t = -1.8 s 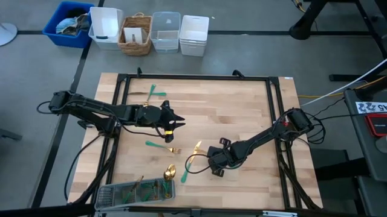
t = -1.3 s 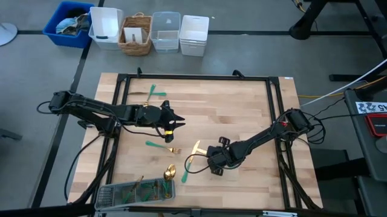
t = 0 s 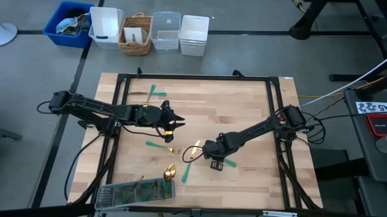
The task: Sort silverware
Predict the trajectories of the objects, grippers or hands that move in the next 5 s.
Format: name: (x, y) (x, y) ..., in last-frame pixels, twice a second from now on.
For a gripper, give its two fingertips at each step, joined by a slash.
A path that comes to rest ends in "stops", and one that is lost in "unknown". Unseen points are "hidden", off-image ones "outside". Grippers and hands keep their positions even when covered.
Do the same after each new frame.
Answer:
gold knife with green handle: (216, 157) (216, 157) (216, 156) (215, 154) (211, 146) (203, 130) (193, 101) (185, 91) (177, 92) (172, 92) (171, 92)
robot's left gripper: (185, 120)/(185, 124) (184, 120)/(184, 124) (176, 116)/(176, 120) (174, 116)/(174, 120) (173, 116)/(174, 120) (166, 107)/(167, 111) (158, 94)/(159, 98) (156, 88)/(158, 91) (164, 93)/(166, 99) (166, 88)/(170, 95) (166, 86)/(169, 91)
robot's right gripper: (216, 157)/(217, 153) (217, 158)/(218, 155) (217, 157)/(217, 155) (216, 154)/(216, 153) (215, 150)/(215, 149) (204, 131)/(204, 129) (196, 98)/(196, 97) (184, 88)/(185, 86) (175, 90)/(176, 88) (173, 92)/(174, 90) (173, 92)/(174, 91)

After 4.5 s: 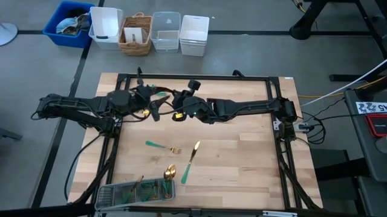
gold knife with green handle: (172, 92) (171, 92) (171, 91) (162, 105) (146, 132) (130, 162) (131, 184) (131, 187) (131, 189) (133, 188) (134, 188)
robot's left gripper: (166, 88)/(170, 95) (166, 86)/(169, 92) (167, 88)/(167, 88) (163, 90)/(163, 90) (140, 125)/(140, 125) (129, 157)/(129, 157) (136, 178)/(135, 178) (140, 182)/(140, 182) (136, 185)/(136, 185) (142, 180)/(142, 182) (135, 184)/(134, 186)
robot's right gripper: (173, 92)/(174, 90) (173, 92)/(174, 91) (173, 92)/(174, 91) (179, 87)/(181, 83) (200, 86)/(201, 84) (205, 97)/(206, 95) (208, 116)/(208, 114) (205, 126)/(205, 124) (205, 126)/(205, 124) (205, 126)/(205, 124) (205, 133)/(205, 130)

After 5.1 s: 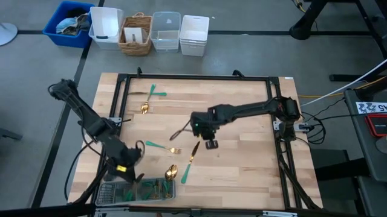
gold knife with green handle: (190, 162) (190, 162) (190, 162) (190, 162) (190, 162) (190, 162) (190, 162) (190, 162) (190, 161) (192, 160) (197, 157)
robot's left gripper: (135, 181)/(133, 183) (142, 144)/(140, 146) (143, 127)/(143, 130) stops
robot's right gripper: (204, 138)/(203, 135) (196, 155)/(195, 152) (191, 162)/(189, 160) (190, 163)/(188, 161) (189, 161)/(187, 159) (190, 162)/(188, 160) (190, 163)/(188, 162) (191, 163)/(188, 161) (191, 163)/(189, 161) (194, 162)/(192, 161) (200, 155)/(198, 153)

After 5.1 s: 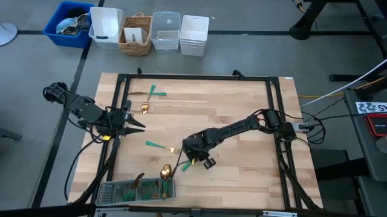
gold knife with green handle: (198, 155) (201, 148) (203, 137) (202, 134) (201, 130) stops
robot's right gripper: (201, 154)/(199, 152) (203, 146)/(202, 144) (204, 135)/(203, 133) (203, 132)/(202, 130) (201, 132)/(200, 130) (200, 130)/(199, 128) (200, 132)/(198, 126) (200, 133)/(198, 129) stops

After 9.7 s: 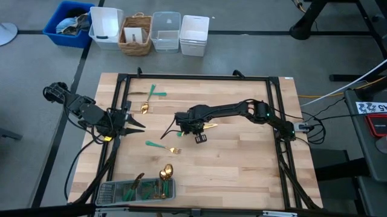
gold knife with green handle: (197, 130) (198, 126) (198, 122) (197, 119) (195, 118) (190, 110) (186, 106) (184, 105) (182, 105) stops
robot's left gripper: (146, 128)/(145, 131) (146, 128)/(145, 131) (146, 126)/(145, 129) (146, 120)/(146, 123) (147, 120)/(146, 123) (144, 105)/(145, 108) (139, 109)/(140, 111) (144, 113)/(147, 117) (152, 113)/(155, 117) (159, 116)/(162, 120) (166, 114)/(169, 119)
robot's right gripper: (196, 131)/(196, 129) (196, 126)/(196, 125) (197, 121)/(196, 120) (197, 118)/(197, 116) (197, 116)/(196, 114) (188, 110)/(188, 108) (185, 105)/(184, 104) (183, 106)/(182, 104) (178, 107)/(177, 106) stops

